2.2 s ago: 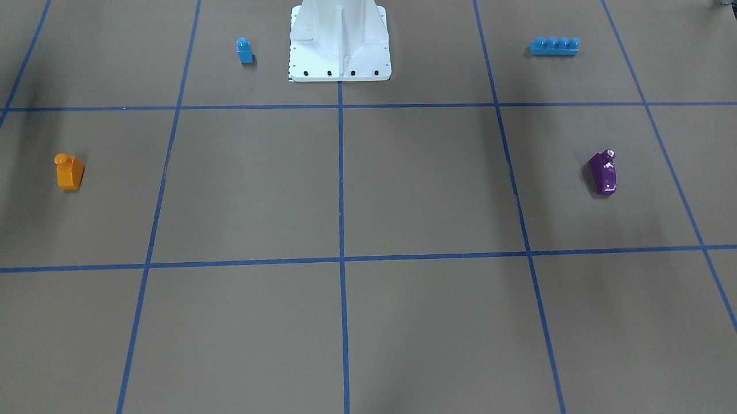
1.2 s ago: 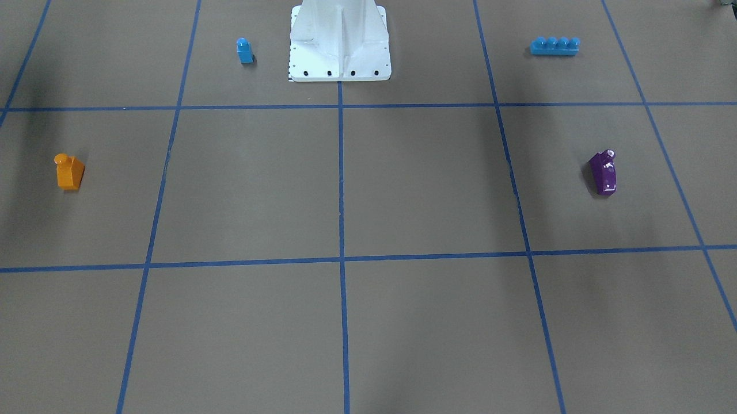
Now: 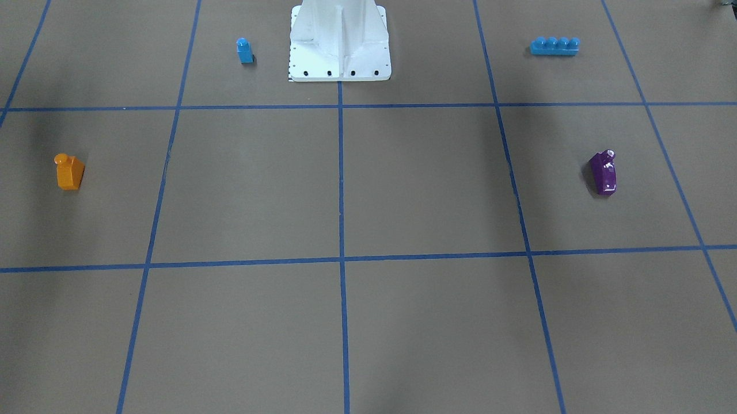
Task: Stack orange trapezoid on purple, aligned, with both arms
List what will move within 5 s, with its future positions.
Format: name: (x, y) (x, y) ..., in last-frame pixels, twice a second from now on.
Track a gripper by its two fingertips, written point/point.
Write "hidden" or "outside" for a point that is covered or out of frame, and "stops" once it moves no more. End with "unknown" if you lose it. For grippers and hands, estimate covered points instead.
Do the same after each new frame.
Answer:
purple trapezoid block: (603, 173) (603, 173) (603, 173) (603, 173) (603, 173) (591, 173) (577, 173) (462, 170) (407, 185) (359, 202) (345, 208)
robot's left gripper: outside outside/(712, 137) (671, 160)/(633, 158) (629, 165)/(593, 163) (614, 167)/(588, 165) (607, 168)/(593, 167) (583, 165)/(569, 164) (474, 163)/(458, 163) (376, 176)/(360, 175) (355, 198)/(340, 198) (348, 203)/(333, 203)
robot's right gripper: outside outside outside stops

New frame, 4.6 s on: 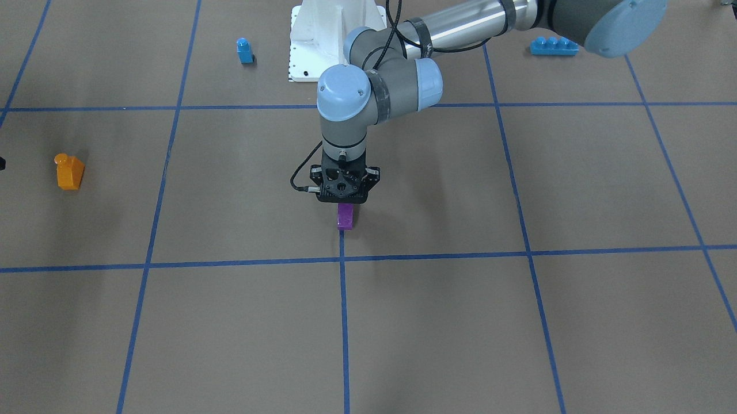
orange trapezoid block: (69, 173) (69, 173) (69, 173) (69, 173) (69, 173) (69, 173) (69, 173) (69, 173) (69, 173) (86, 174) (149, 178)
robot's left gripper: (352, 200)/(337, 200) (347, 203)/(333, 203) (349, 204)/(334, 204) (351, 205)/(335, 204) (360, 203)/(322, 201) (409, 197)/(368, 191) (556, 171)/(510, 157) (647, 169)/(597, 151) (656, 166)/(607, 148) (658, 166)/(608, 147) (701, 159)/(649, 146)
robot's right gripper: (1, 169)/outside (1, 170)/outside (1, 170)/outside (1, 171)/outside (2, 171)/outside (17, 172)/outside (55, 167)/(8, 175) (77, 171)/(35, 172) (86, 174)/(52, 175) (83, 174)/(68, 175) (122, 183)/(107, 185)

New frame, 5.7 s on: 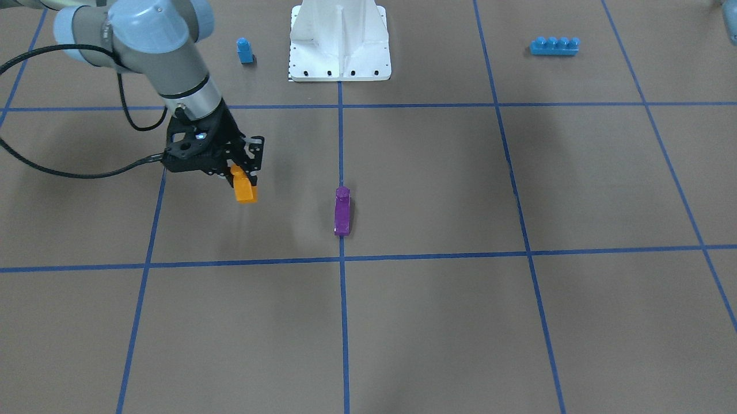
orange trapezoid block: (243, 184) (279, 184) (315, 183) (333, 185) (334, 189) (336, 192) (338, 194) stops
robot's right gripper: (256, 186)/(239, 188) (323, 174)/(306, 174) (338, 182)/(322, 182) (345, 191)/(328, 190) (345, 194)/(329, 193) (346, 195)/(330, 194) (350, 201)/(335, 201) (351, 202)/(335, 202) (351, 202)/(335, 202) (349, 201)/(332, 201) (362, 198)/(323, 198)

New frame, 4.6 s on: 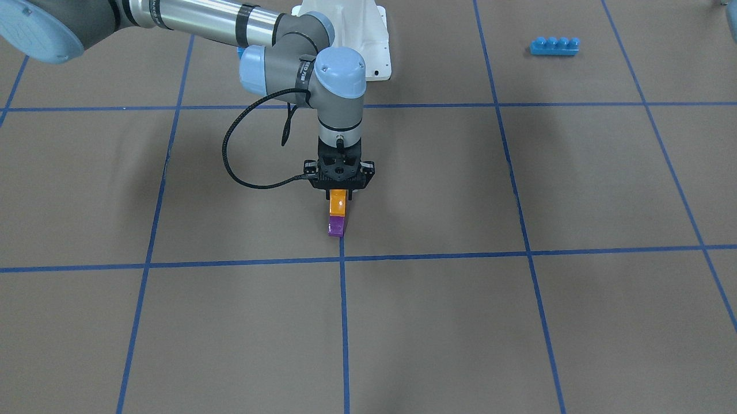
robot's right gripper: (352, 201)/(330, 201) (365, 194)/(324, 195) (354, 167)/(308, 169) (244, 175)/(191, 182) (68, 192)/(6, 206) outside outside outside stops

